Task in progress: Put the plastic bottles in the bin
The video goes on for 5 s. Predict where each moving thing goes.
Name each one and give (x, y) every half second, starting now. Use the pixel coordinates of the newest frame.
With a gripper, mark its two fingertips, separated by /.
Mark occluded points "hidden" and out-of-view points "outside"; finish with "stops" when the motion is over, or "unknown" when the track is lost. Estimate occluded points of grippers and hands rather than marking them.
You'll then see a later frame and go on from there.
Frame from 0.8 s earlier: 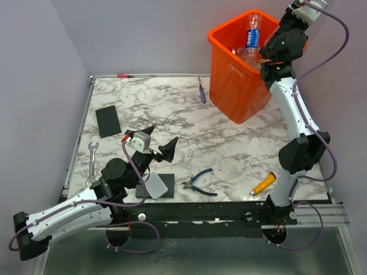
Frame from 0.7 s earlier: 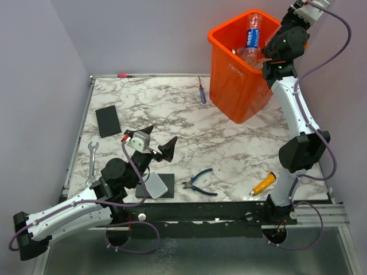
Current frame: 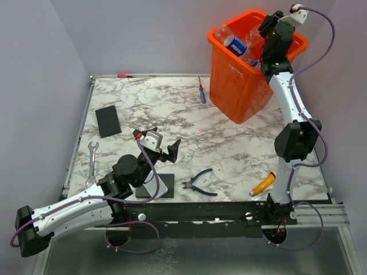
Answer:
clear plastic bottle: (256, 36) (261, 42) (265, 48) stops
robot's left gripper: (158, 128)/(180, 139) (159, 128)/(180, 139) (161, 130)/(182, 140) (155, 131)/(178, 138) (145, 137)/(167, 139) (128, 137)/(149, 134) (116, 131)/(136, 126) (112, 136)/(131, 131) (114, 130)/(133, 127) stops
robot's right gripper: (266, 17)/(272, 20) outside/(297, 11) (272, 21)/(292, 26) (241, 107)/(257, 106) (256, 119)/(272, 129) (257, 142)/(277, 147) (265, 127)/(285, 134) (265, 123)/(284, 130) (262, 121)/(281, 126) stops

